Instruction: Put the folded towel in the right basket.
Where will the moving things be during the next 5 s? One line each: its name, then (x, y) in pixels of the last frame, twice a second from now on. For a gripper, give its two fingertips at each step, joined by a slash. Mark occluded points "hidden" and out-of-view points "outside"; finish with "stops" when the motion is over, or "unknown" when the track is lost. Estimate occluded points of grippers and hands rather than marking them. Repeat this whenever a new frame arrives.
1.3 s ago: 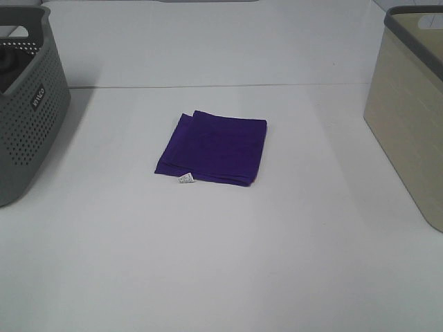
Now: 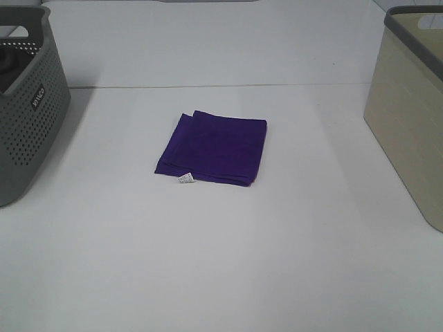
folded purple towel: (213, 148) (213, 148) (213, 148) (213, 148) (213, 148) (213, 148) (213, 148) (213, 148) (213, 148) (212, 148) (197, 150)
black robot gripper: outside outside outside outside outside outside (432, 82)/(442, 111) (287, 82)/(334, 114) (242, 116)/(284, 138) (241, 134)/(282, 151) (207, 138)/(238, 147)

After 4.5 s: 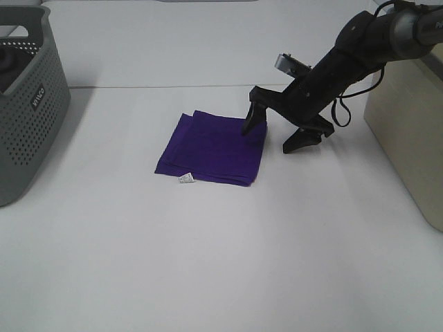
folded purple towel: (213, 148) (198, 150) (176, 157) (255, 49) (412, 18) hidden hidden hidden hidden hidden hidden
black robot gripper: (244, 133)/(285, 151) (210, 138)/(241, 147) (203, 153)/(215, 154) outside outside outside outside outside outside outside outside

